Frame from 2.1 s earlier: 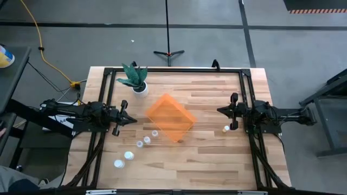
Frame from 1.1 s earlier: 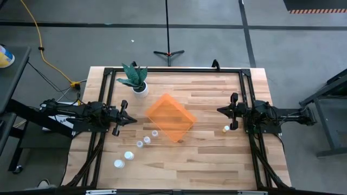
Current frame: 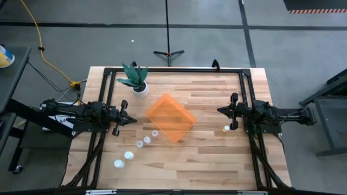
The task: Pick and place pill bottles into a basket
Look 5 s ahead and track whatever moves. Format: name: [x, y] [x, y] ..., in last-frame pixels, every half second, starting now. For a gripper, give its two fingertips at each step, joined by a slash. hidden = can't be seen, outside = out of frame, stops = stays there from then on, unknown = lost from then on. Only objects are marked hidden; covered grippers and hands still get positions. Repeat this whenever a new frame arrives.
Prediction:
robot's left gripper: [137, 121]/[136, 122] [137, 121]/[136, 122] [137, 121]/[136, 122] [137, 121]/[136, 122] [137, 121]/[136, 122] [137, 121]/[136, 122] [137, 120]/[136, 122] [137, 117]/[137, 118] [136, 108]/[135, 117] [145, 113]/[140, 125] [156, 120]/[151, 131]

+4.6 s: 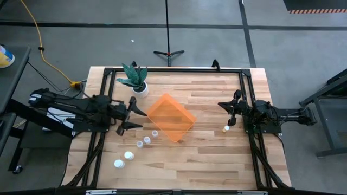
robot's left gripper: [148, 115]/[143, 127] [156, 122]/[152, 133] [158, 135]/[155, 146] [159, 138]/[158, 148] [155, 130]/[156, 140] [155, 130]/[156, 140] [155, 129]/[156, 138] [155, 129]/[157, 138] [155, 129]/[157, 138] [156, 131]/[157, 137] [163, 131]/[162, 138]

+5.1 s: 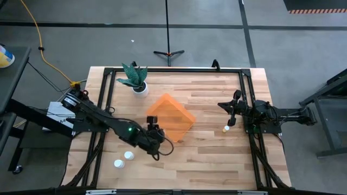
robot's left gripper: [163, 127]/[163, 135] [159, 111]/[161, 117] [157, 111]/[159, 117] [158, 109]/[160, 117] [166, 115]/[167, 123] [156, 119]/[157, 124] [139, 111]/[139, 115] [136, 109]/[136, 110] [135, 105]/[136, 111] stops
robot's right gripper: [218, 104]/[218, 104] [218, 104]/[218, 104] [218, 104]/[218, 104] [218, 104]/[218, 104] [218, 105]/[218, 104] [217, 105]/[217, 105] [217, 105]/[217, 105] [219, 111]/[219, 109] [218, 127]/[216, 120] [221, 130]/[221, 124] [226, 132]/[226, 125]

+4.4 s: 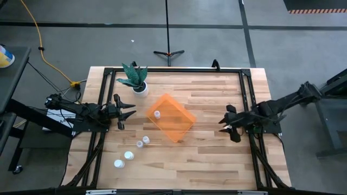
amber pill bottle with white cap: [226, 129] hidden hidden hidden hidden hidden hidden [202, 121] hidden hidden hidden
robot's right gripper: [219, 131]/[219, 124] [225, 132]/[226, 125] [225, 131]/[226, 124] [224, 131]/[225, 125] [224, 131]/[225, 126] [224, 130]/[225, 127] [221, 132]/[221, 128] [206, 124]/[205, 120] [192, 119]/[191, 115] [189, 122]/[188, 118] [187, 122]/[185, 119]

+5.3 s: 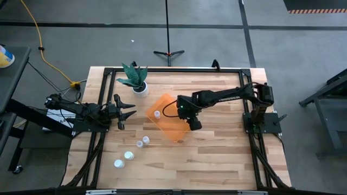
robot's left gripper: [135, 105]/[136, 111] [135, 105]/[136, 111] [135, 105]/[136, 111] [135, 105]/[136, 111] [135, 105]/[136, 111] [132, 100]/[133, 109] [146, 111]/[145, 123] [149, 122]/[153, 132] [143, 132]/[149, 139] [143, 134]/[149, 142] [144, 136]/[149, 144]
robot's right gripper: [187, 123]/[185, 118] [188, 120]/[186, 114] [205, 113]/[204, 108] [216, 112]/[215, 107] stops

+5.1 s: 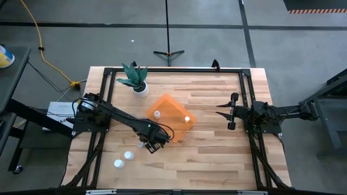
robot's left gripper: [143, 136]/[149, 144] [144, 138]/[148, 143] [150, 136]/[152, 141] [171, 118]/[172, 125] [165, 113]/[167, 120] [161, 117]/[163, 124] [159, 113]/[163, 122] [148, 128]/[154, 137] [140, 139]/[146, 148] [131, 138]/[137, 146] [137, 140]/[142, 149]

